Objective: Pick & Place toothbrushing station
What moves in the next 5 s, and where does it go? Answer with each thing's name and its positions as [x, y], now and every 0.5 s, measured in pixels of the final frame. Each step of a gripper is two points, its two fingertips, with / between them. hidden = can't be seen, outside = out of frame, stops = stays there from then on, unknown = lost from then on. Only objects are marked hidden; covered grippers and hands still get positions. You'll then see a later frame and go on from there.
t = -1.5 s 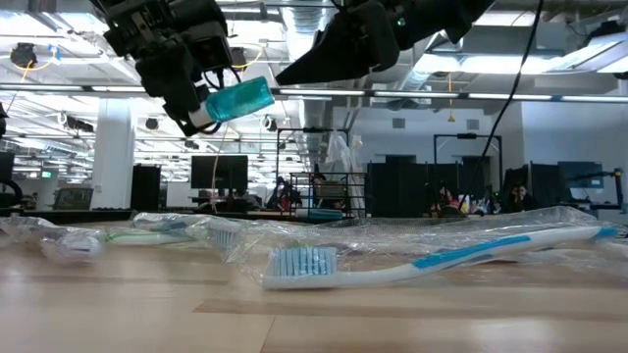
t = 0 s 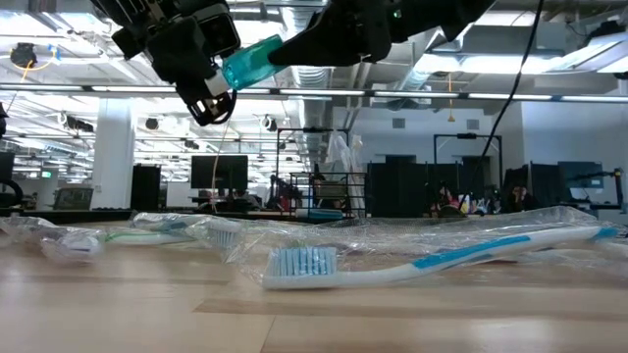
teal mouthwash bottle with white cap: [245, 66] [246, 64] [247, 63] [254, 42] hidden hidden hidden hidden hidden hidden hidden
robot's left gripper: [219, 92]/[213, 80] [220, 91]/[214, 79] [222, 91]/[214, 75] [223, 65]/[212, 50] [229, 52]/[220, 40] [225, 24]/[218, 15] outside outside outside outside outside
robot's right gripper: [271, 60]/[269, 60] [269, 55]/[268, 55] [268, 50]/[267, 51] [267, 36]/[266, 37] outside outside outside outside stops

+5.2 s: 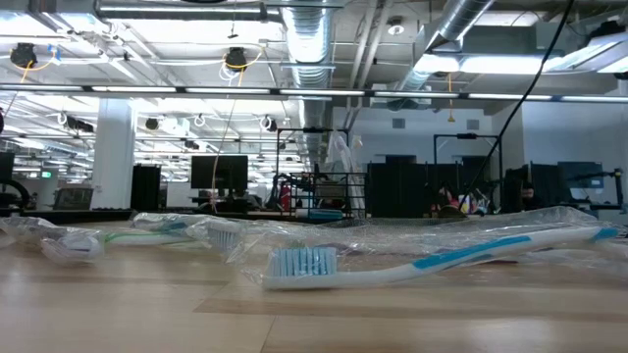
teal mouthwash bottle with white cap: hidden hidden hidden hidden hidden hidden hidden hidden [277, 29] [305, 94] [313, 130]
robot's left gripper: outside outside outside outside outside outside outside outside [273, 38]/[274, 36] [304, 97]/[306, 96] [311, 125]/[312, 124]
robot's right gripper: outside outside outside outside outside outside outside outside [333, 33]/[334, 42] [367, 84]/[366, 88] [399, 127]/[398, 128]

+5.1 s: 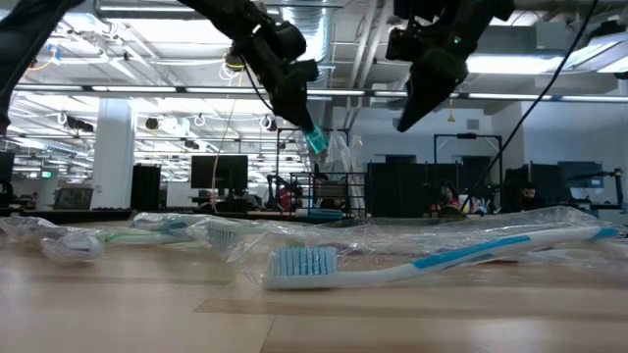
teal mouthwash bottle with white cap: [313, 136] [315, 156] [318, 159] [320, 163] [323, 168] [325, 176] [326, 186] [327, 191] stops
robot's left gripper: [308, 133]/[310, 131] [311, 154]/[312, 153] [317, 146]/[317, 145] [319, 160]/[319, 159] [321, 160]/[321, 159] [320, 170]/[320, 170] [320, 178]/[320, 178] [322, 186]/[321, 185] stops
robot's right gripper: [401, 130]/[400, 131] [404, 136]/[403, 137] [404, 136]/[403, 137] [405, 136]/[403, 137] [406, 137]/[405, 138] [408, 140]/[406, 141] [410, 148]/[408, 149] [410, 148]/[408, 148] [410, 148]/[408, 148] [412, 154]/[410, 154] [412, 154]/[410, 154]

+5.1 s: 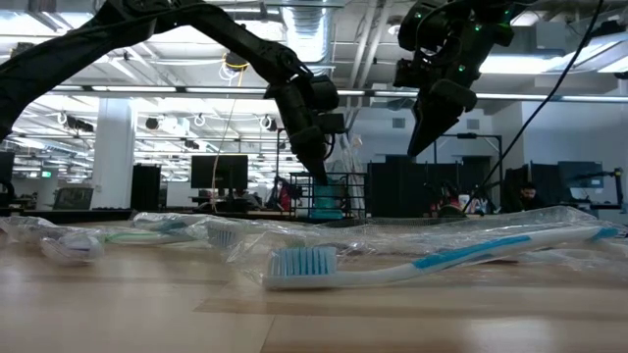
robot's left gripper: [324, 185]/[323, 185] [324, 185]/[324, 185] [325, 185]/[324, 184] [326, 176]/[326, 176] [323, 177]/[323, 177] [321, 173]/[320, 173] [318, 172]/[318, 172] [313, 130]/[313, 127] [292, 88]/[290, 84] [263, 59]/[258, 50] [251, 75]/[244, 66]
robot's right gripper: [412, 154]/[410, 154] [412, 155]/[410, 155] [412, 155]/[410, 155] [412, 155]/[410, 155] [412, 155]/[410, 155] [412, 155]/[411, 155] [413, 155]/[411, 155] [412, 152]/[411, 154] [403, 129]/[399, 134] [408, 186]/[400, 188] [396, 225]/[389, 224]

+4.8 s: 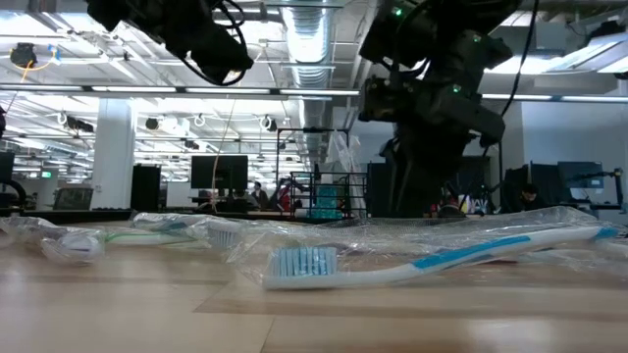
wrapped orange and white toothbrush: [391, 238] [391, 238] [391, 238] [392, 238] [363, 181] [349, 78] [340, 22] [333, 8] [332, 6] [332, 8] [319, 36]
robot's left gripper: [251, 65]/[243, 55] [253, 75]/[247, 66] [253, 75]/[247, 66] [255, 72]/[249, 63] [256, 71]/[249, 62] [264, 57]/[258, 48] outside outside outside outside outside
robot's right gripper: [402, 218]/[395, 218] [394, 221]/[386, 221] [390, 243]/[383, 241] [390, 246]/[389, 246] [367, 188]/[367, 188] [356, 87]/[356, 87] [335, 8]/[335, 8] outside outside outside [331, 29]/[330, 33]

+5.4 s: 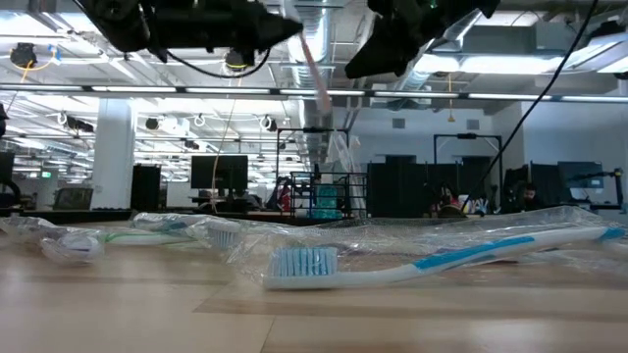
wrapped orange and white toothbrush: [308, 58] [289, 94] [296, 116] [299, 129] [299, 140] [298, 145] [299, 170] stops
robot's left gripper: [302, 31]/[302, 31] [283, 72]/[283, 72] [291, 87]/[291, 87] [302, 107]/[302, 107] [300, 116]/[300, 116] [299, 121]/[299, 121] [300, 149]/[301, 149] [299, 151]/[302, 150] [297, 150]/[302, 148] [295, 150]/[305, 146] [285, 114]/[297, 109]
robot's right gripper: [346, 71]/[347, 75] [339, 82]/[340, 85] [330, 100]/[331, 103] stops

